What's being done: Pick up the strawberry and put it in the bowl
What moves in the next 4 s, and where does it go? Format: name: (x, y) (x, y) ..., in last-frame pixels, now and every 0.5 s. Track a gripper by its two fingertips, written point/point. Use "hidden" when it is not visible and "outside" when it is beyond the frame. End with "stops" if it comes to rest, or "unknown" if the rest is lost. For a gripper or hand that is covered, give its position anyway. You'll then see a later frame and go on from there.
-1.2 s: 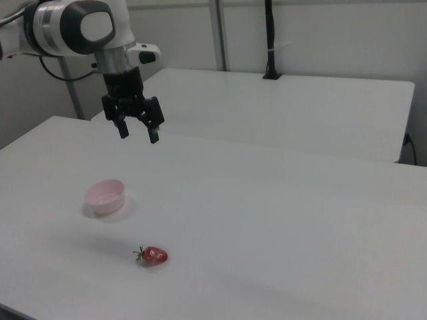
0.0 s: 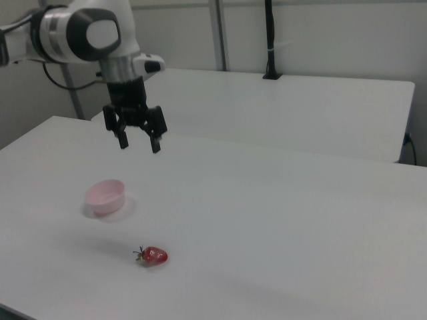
red strawberry: (153, 255) (153, 255) (153, 255) (152, 250) (148, 239) (116, 178) (98, 153) (100, 178) (102, 198)
gripper: (157, 154)/(128, 150) (171, 213)/(142, 207) (169, 253)/(152, 239) (159, 267)/(149, 258) (156, 258)/(155, 257) (130, 166)/(129, 165) (101, 172)/(98, 171) (118, 177)/(99, 171) (141, 143)/(117, 137)

